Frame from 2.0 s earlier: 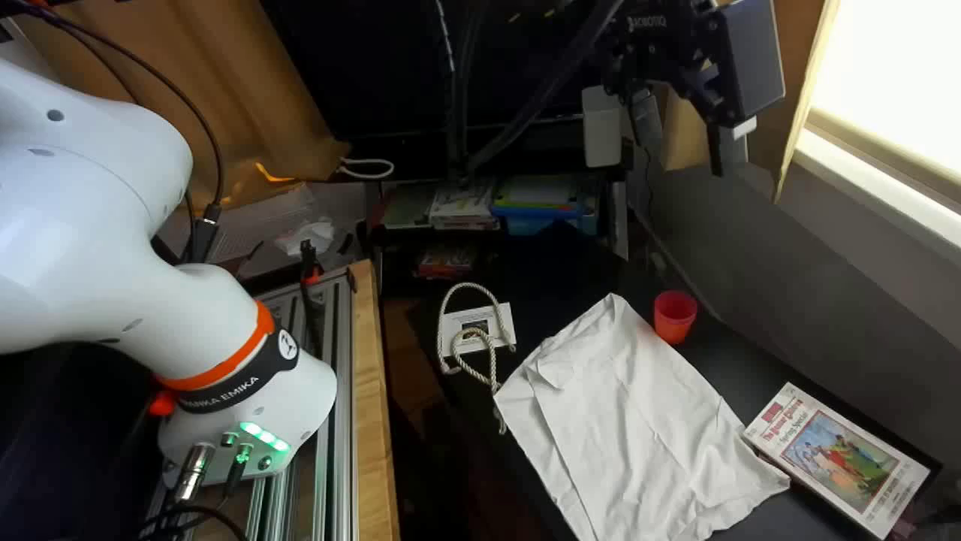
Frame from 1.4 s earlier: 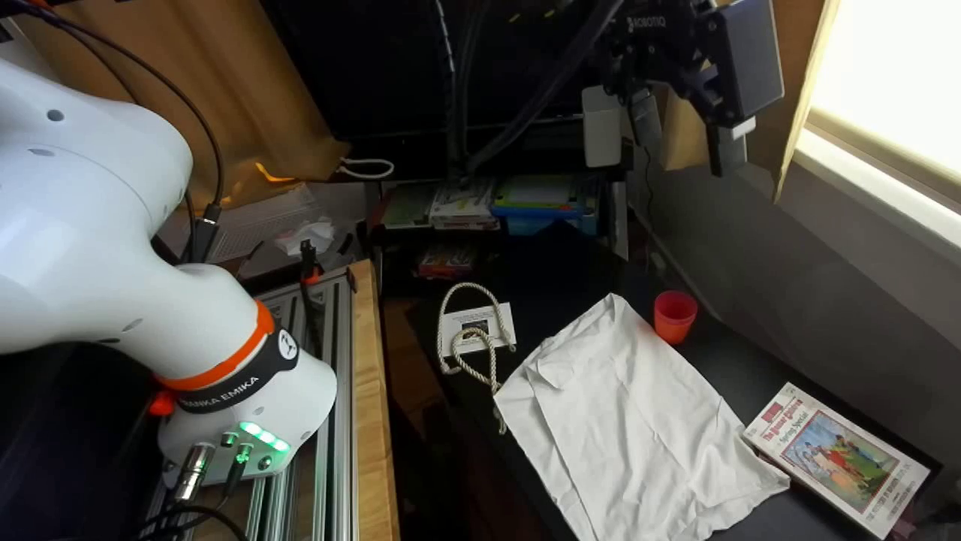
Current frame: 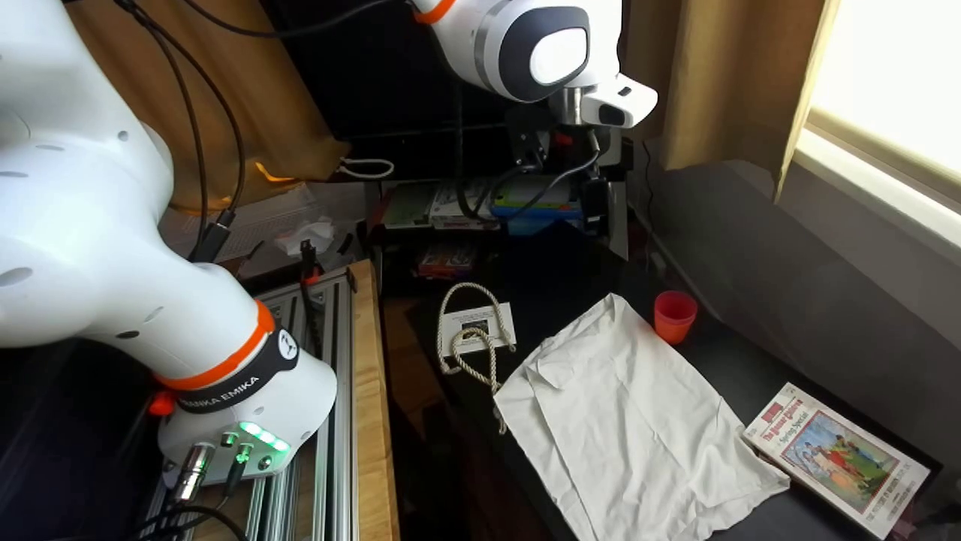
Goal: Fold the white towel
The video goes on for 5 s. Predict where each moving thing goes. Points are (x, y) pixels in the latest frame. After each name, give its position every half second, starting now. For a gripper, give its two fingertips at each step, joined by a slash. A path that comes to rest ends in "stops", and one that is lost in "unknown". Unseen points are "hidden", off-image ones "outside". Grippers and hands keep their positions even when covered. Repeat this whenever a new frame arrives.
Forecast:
gripper: (592, 229)/(578, 198) (579, 268)/(571, 237) (581, 289)/(573, 259) (590, 297)/(584, 266) (607, 307)/(596, 279) (618, 311)/(605, 286) (621, 309)/(615, 299) (625, 307)/(618, 296) (626, 309)/(611, 284) (618, 311)/(609, 296) (618, 308)/(617, 307)

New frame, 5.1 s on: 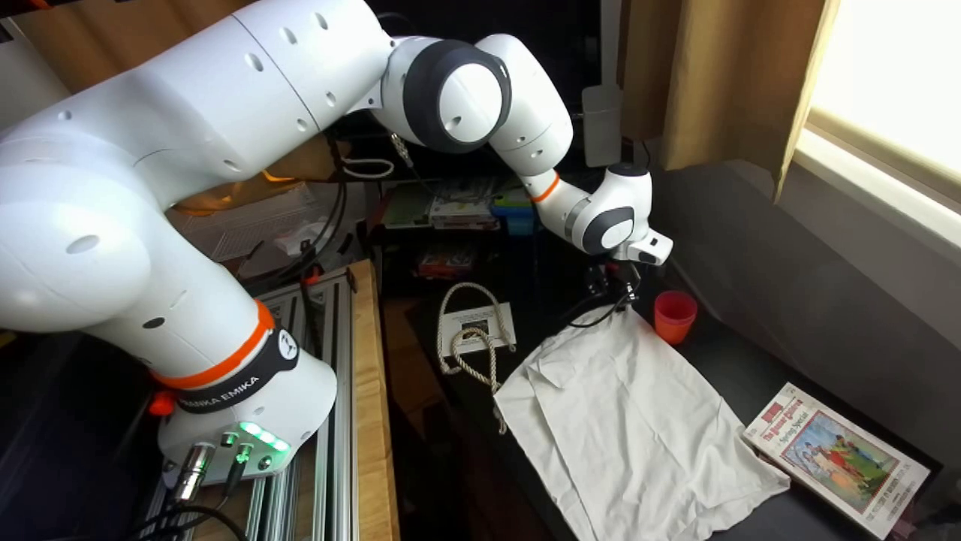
white towel: (634, 434) (634, 436) (635, 437) (636, 441) (636, 446) (639, 453) (645, 460) (653, 466) (658, 470) stops
gripper: (621, 310)/(620, 308) (630, 315)/(629, 314) (631, 331)/(631, 330) (637, 339)/(637, 337) (665, 381)/(664, 380) (694, 431)/(692, 429) (704, 441)/(702, 439) (736, 477)/(734, 475) (768, 489)/(765, 487) (792, 500)/(765, 479) (809, 484)/(753, 439)

